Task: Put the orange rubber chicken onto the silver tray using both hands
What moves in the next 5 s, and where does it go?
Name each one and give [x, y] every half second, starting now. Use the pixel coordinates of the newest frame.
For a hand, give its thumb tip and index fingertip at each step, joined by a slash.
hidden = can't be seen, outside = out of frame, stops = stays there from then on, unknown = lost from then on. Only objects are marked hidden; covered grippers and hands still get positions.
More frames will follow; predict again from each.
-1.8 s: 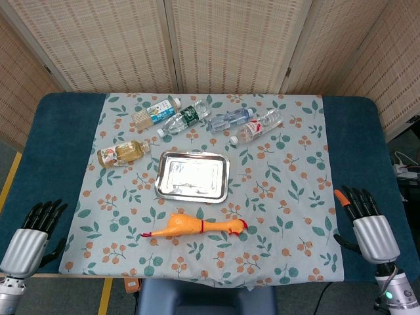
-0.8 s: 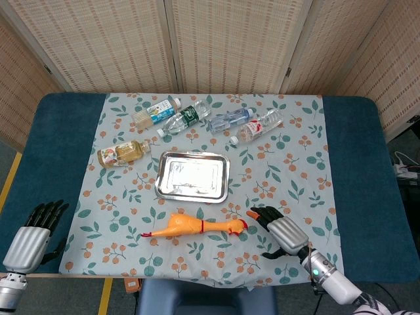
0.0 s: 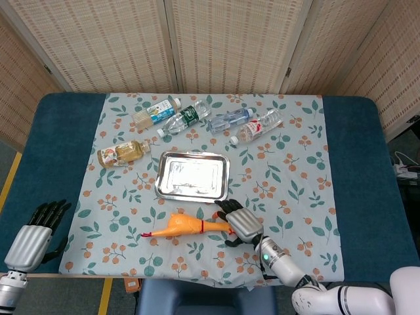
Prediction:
orange rubber chicken: [193, 226] [193, 226] [192, 229] [192, 227] [190, 219] [184, 215] [177, 214] [173, 209] [173, 205] [175, 204] [176, 209]
left robot hand: [67, 238]/[71, 203] [66, 237]/[70, 203] [66, 238]/[70, 204] [67, 238]/[71, 204] [86, 242]/[94, 208] [118, 237]/[128, 203] [147, 227]/[158, 192] [159, 221]/[169, 186] [159, 214]/[165, 181] [157, 212]/[163, 187] [162, 219]/[167, 196]
right robot hand: [226, 242]/[218, 213] [218, 238]/[211, 213] [216, 235]/[210, 214] [216, 232]/[211, 213] [215, 225]/[211, 206] [209, 222]/[206, 204] [200, 221]/[198, 204] [194, 219]/[193, 203] [195, 217]/[195, 200] stops

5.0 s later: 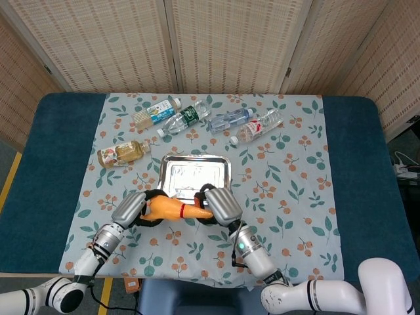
orange rubber chicken: [176, 209] [179, 211] [179, 211] [181, 213] [185, 209] [187, 197] [186, 187] [186, 181] [187, 177] [193, 173] [195, 176]
left robot hand: [162, 219]/[167, 196] [166, 222]/[173, 192] [165, 221]/[174, 195] [168, 225]/[177, 201] [163, 225]/[172, 192] [143, 210]/[149, 169] [118, 190]/[119, 150] [118, 194]/[121, 155] [120, 200]/[124, 161] [122, 203]/[126, 163] [116, 208]/[121, 169]
right robot hand: [198, 219]/[197, 201] [198, 219]/[197, 202] [198, 220]/[196, 203] [201, 220]/[199, 204] [206, 216]/[204, 199] [208, 206]/[209, 190] [208, 197]/[209, 181] [206, 191]/[206, 175] [205, 189]/[201, 162] [207, 189]/[200, 154] [217, 197]/[208, 157]

